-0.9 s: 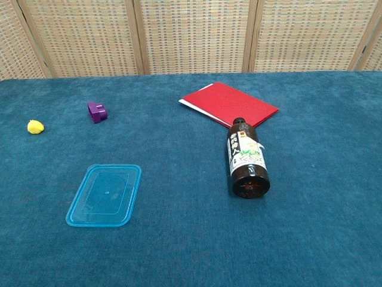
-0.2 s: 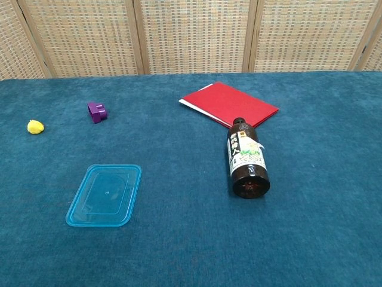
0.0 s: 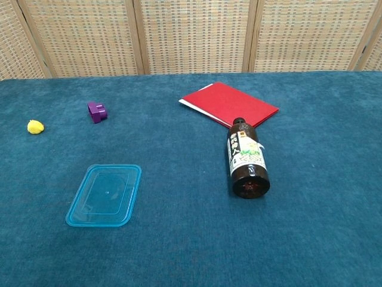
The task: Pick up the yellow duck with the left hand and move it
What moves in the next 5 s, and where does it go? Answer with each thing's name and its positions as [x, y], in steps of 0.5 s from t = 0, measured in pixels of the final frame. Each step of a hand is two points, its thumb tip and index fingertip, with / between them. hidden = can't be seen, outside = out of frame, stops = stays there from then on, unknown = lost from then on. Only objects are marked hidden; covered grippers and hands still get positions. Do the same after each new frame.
yellow rubber duck: [35, 127] [35, 127] [35, 127] [34, 129] [34, 126] [45, 109] [80, 127] [118, 156] [149, 179] [160, 187] [161, 189]
five-fingered robot hand: outside [10, 116]/[23, 96] [29, 129]/[38, 118] [28, 131]/[35, 121] [28, 130]/[33, 120] [38, 113]/[44, 102] [71, 132]/[81, 119] [108, 160]/[121, 147] [138, 182]/[151, 169] [148, 189]/[171, 165] [120, 164]/[155, 110]

